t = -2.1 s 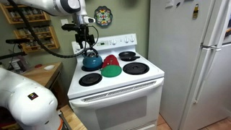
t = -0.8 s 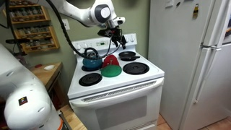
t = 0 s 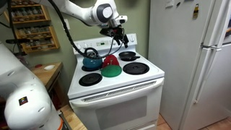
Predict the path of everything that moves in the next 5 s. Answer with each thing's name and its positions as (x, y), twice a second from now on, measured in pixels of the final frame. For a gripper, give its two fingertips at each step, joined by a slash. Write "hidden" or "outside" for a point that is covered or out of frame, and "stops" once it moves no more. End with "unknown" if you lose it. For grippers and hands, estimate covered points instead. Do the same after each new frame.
gripper: (123, 47)/(117, 45) (134, 51)/(128, 46) (135, 51)/(128, 46) (133, 51)/(127, 46) (125, 58)/(120, 55) (121, 60)/(117, 57) (122, 59)/(118, 56) (122, 59)/(118, 57) (121, 60)/(117, 57) (118, 60)/(116, 56) (120, 58)/(117, 54)

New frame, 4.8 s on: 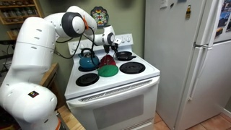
black frying pan: (125, 55) (125, 55) (125, 55) (125, 55) (126, 55) (127, 55) (128, 55) (130, 55) stops
gripper: (119, 58)/(117, 54) (121, 58)/(120, 54) (122, 60)/(121, 56) (123, 59)/(123, 58) (125, 58)/(125, 57) (126, 57)/(126, 57) (128, 57)/(128, 57) stops

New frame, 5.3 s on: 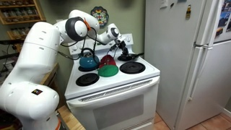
gripper: (130, 58)/(130, 58) (129, 58)/(129, 58) (126, 61)/(127, 61) (121, 63)/(124, 62) (121, 60)/(124, 58) (124, 59)/(128, 56) (130, 59)/(135, 55) (133, 60)/(138, 56) (134, 63)/(140, 60) (135, 64)/(139, 63) (136, 64)/(139, 63)

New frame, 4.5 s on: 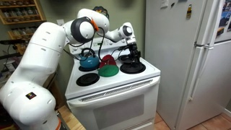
black frying pan: (129, 59) (128, 60) (128, 60) (128, 61) (130, 62) (131, 63) (131, 63) (132, 63) stops
gripper: (135, 64)/(139, 63) (136, 64)/(139, 63) (138, 64)/(140, 64) (140, 65)/(142, 64) (142, 65)/(144, 65) (143, 66)/(145, 65) (144, 66)/(146, 65) (145, 67)/(147, 66) (146, 67)/(149, 66) (146, 68)/(149, 67) (143, 65)/(149, 62)

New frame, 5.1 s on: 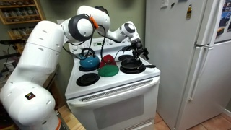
gripper: (141, 62)/(148, 60) (124, 58)/(132, 57) (115, 58)/(123, 59) (110, 58)/(118, 60) (107, 60)/(114, 62) (106, 61)/(113, 63) (108, 62)/(113, 64) (108, 63)/(113, 64) (109, 65)/(113, 65) (109, 66)/(113, 65) (110, 67)/(111, 67)

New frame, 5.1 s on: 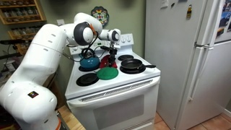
gripper: (110, 67)/(111, 67) (111, 67)/(111, 67) (114, 62)/(116, 62) (114, 63)/(120, 63) (113, 63)/(118, 63) (112, 65)/(118, 65) (112, 67)/(118, 68) (111, 67)/(117, 68) stops

